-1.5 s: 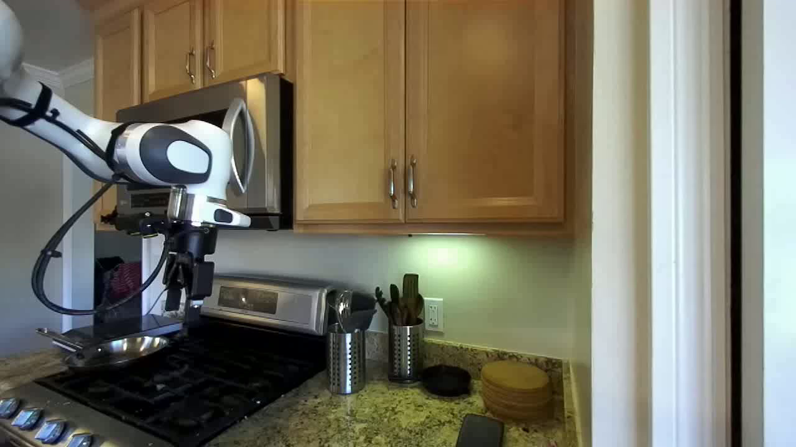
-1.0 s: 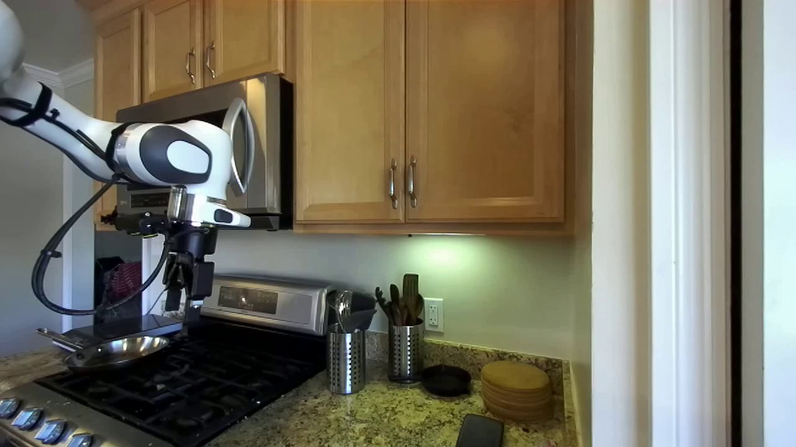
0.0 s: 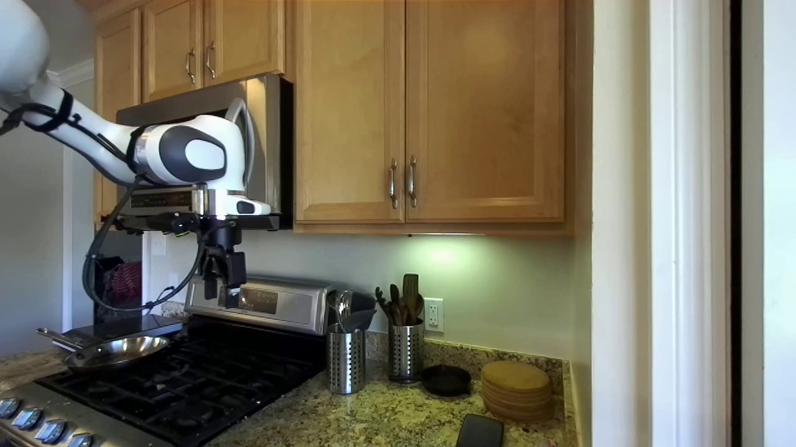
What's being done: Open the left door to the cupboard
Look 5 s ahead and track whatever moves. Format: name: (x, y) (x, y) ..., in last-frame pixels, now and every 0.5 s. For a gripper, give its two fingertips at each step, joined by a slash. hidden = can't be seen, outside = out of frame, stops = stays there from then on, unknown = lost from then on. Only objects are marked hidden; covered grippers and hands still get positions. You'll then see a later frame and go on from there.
gripper: (232, 308)/(212, 300) (304, 281)/(281, 278) (349, 249)/(323, 249) (356, 234)/(328, 236) (358, 229)/(331, 231) (384, 198)/(357, 202) (400, 181)/(375, 185) (405, 183)/(381, 186) (399, 186)/(386, 187) stops

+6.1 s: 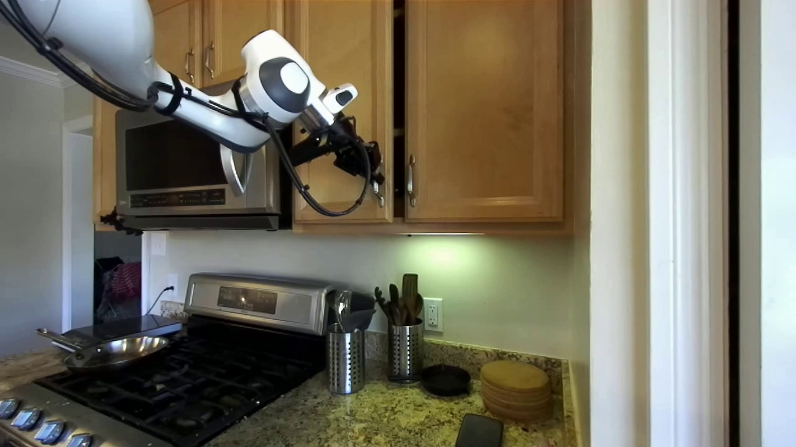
wooden cupboard door with metal handle: (343, 110) (333, 110) (322, 110) (309, 110) (266, 110) (246, 110) (251, 110) (263, 110) (276, 110) stops
gripper: (381, 182)/(377, 183) (357, 179)/(353, 181) (332, 176)/(329, 178) (301, 174)/(299, 177) (233, 173)/(231, 175) (197, 173)/(190, 181) (207, 173)/(189, 186) (236, 172)/(212, 182) (250, 172)/(221, 180) (269, 173)/(237, 185) (300, 170)/(269, 191)

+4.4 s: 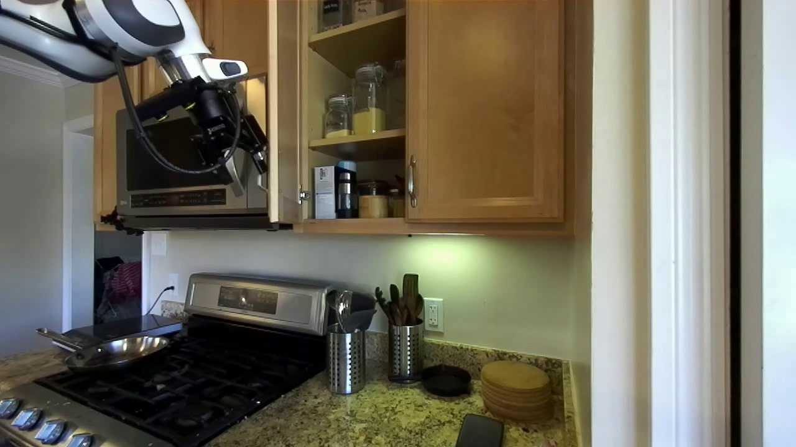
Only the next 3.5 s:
wooden cupboard door with metal handle: (284, 110) (277, 110) (271, 110) (263, 110) (260, 110) (254, 110) (242, 110) (231, 110)
gripper: (265, 172)/(232, 183) (292, 172)/(261, 191) (328, 159)/(299, 185) (345, 186)/(317, 199) (331, 183)/(303, 188) (315, 179)/(285, 182) (287, 178)/(255, 180) (282, 178)/(250, 179)

